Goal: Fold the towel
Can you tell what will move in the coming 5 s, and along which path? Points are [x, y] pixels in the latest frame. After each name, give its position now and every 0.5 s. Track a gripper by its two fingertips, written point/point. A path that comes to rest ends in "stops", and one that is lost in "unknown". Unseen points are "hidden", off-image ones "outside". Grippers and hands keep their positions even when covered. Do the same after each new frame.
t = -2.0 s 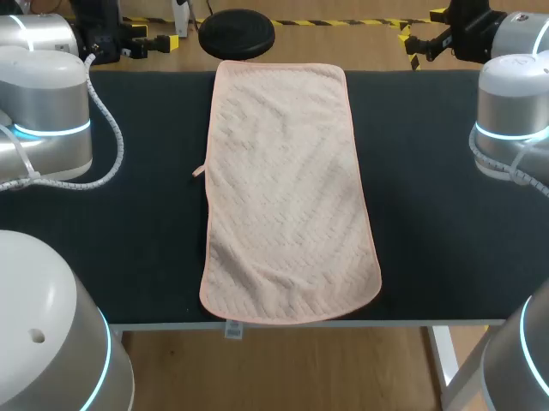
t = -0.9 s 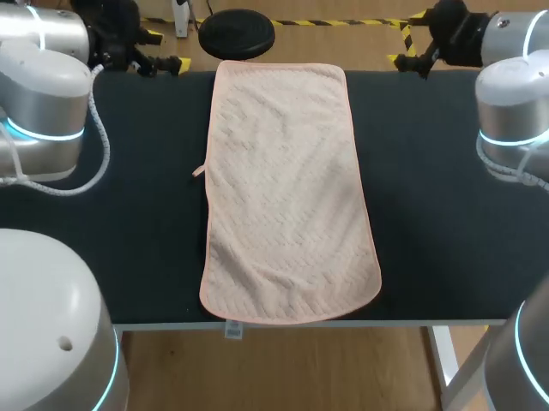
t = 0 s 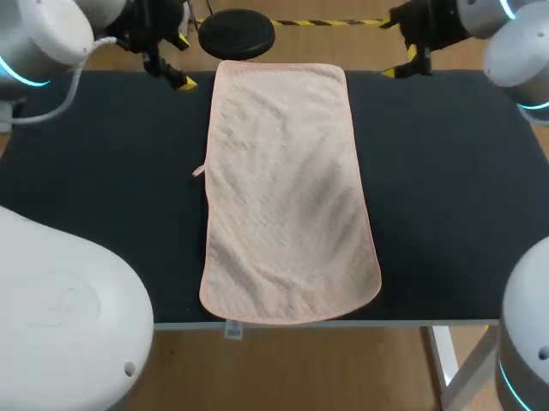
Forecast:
robot's left gripper: [188, 49]/[194, 83] [218, 88]/[215, 118] [224, 108]/[222, 135] [226, 112]/[226, 138] [229, 131]/[228, 157] [230, 144]/[229, 171] [229, 152]/[227, 178] [231, 156]/[230, 181] [230, 158]/[229, 177] [231, 161]/[231, 163] [230, 143]/[230, 143]
robot's right gripper: [383, 74]/[380, 32] [352, 105]/[346, 69] [350, 132]/[346, 100] [349, 132]/[343, 101] [345, 151]/[340, 121] [343, 165]/[339, 137] [342, 172]/[339, 146] [341, 174]/[338, 148] [342, 173]/[340, 154] [342, 161]/[342, 160] [345, 142]/[345, 142]

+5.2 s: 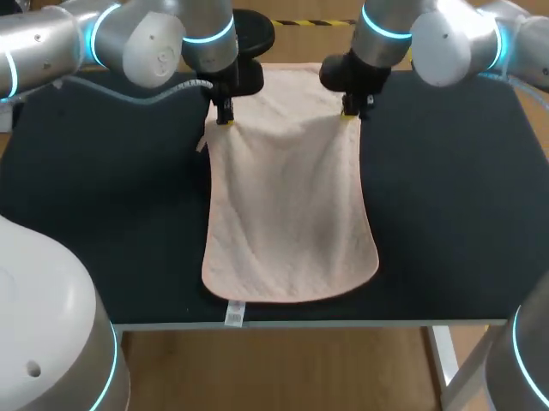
pink towel: [287, 181] [284, 130] [281, 79] [276, 45] [278, 58] [281, 101] [284, 138] [285, 153] [283, 147] stops
robot's left gripper: [232, 123]/[232, 124] [218, 57]/[218, 57] outside outside [217, 2]/[217, 3] [216, 68]/[217, 68] [219, 110]/[219, 110] [224, 126]/[224, 127] [224, 114]/[224, 114] [225, 112]/[225, 112] [225, 108]/[227, 115]
robot's right gripper: [344, 121]/[344, 121] [349, 56]/[349, 55] outside outside outside [359, 54]/[359, 53] [358, 108]/[358, 108] [350, 126]/[350, 126] [344, 117]/[344, 117] [344, 111]/[344, 111] [343, 113]/[344, 102]

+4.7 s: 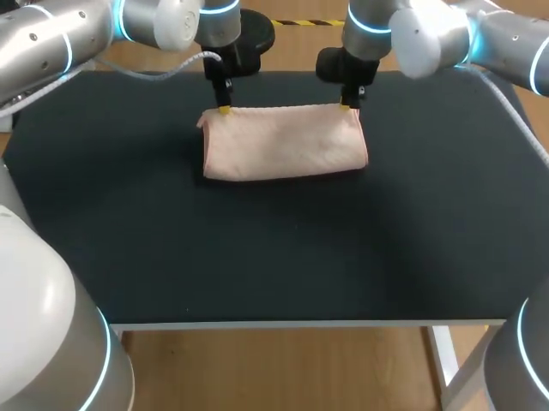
robot's left gripper: [226, 112]/[226, 112] [222, 104]/[227, 117] [225, 86]/[225, 109] [210, 94]/[208, 120] [195, 108]/[197, 135] stops
robot's right gripper: [343, 110]/[343, 110] [346, 116]/[346, 96] [350, 120]/[350, 88] [349, 126]/[348, 95] [351, 129]/[350, 97] [354, 130]/[349, 97] [346, 122]/[346, 90] [347, 98]/[362, 71] [346, 94]/[372, 81] [349, 104]/[375, 104] [351, 119]/[377, 125]

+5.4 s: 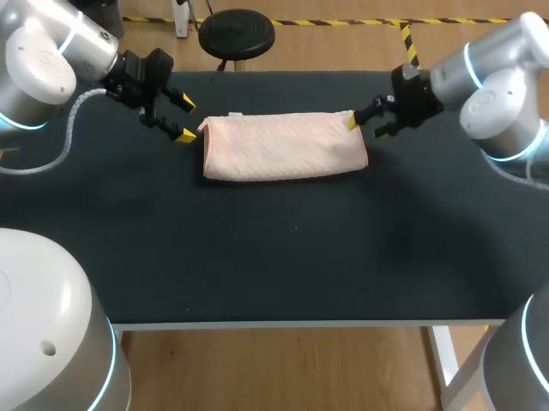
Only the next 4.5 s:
pink towel: [284, 146] [284, 146] [284, 146] [284, 146] [284, 146] [284, 146] [283, 145] [276, 143] [258, 141] [245, 140]
robot's right gripper: [347, 128]/[371, 136] [340, 134]/[364, 143] [336, 136]/[360, 145] [333, 137]/[355, 147] [328, 136]/[350, 147] [327, 139]/[342, 146] [334, 140]/[335, 141] [316, 119]/[318, 120] [270, 117]/[273, 118] [234, 121]/[236, 121]

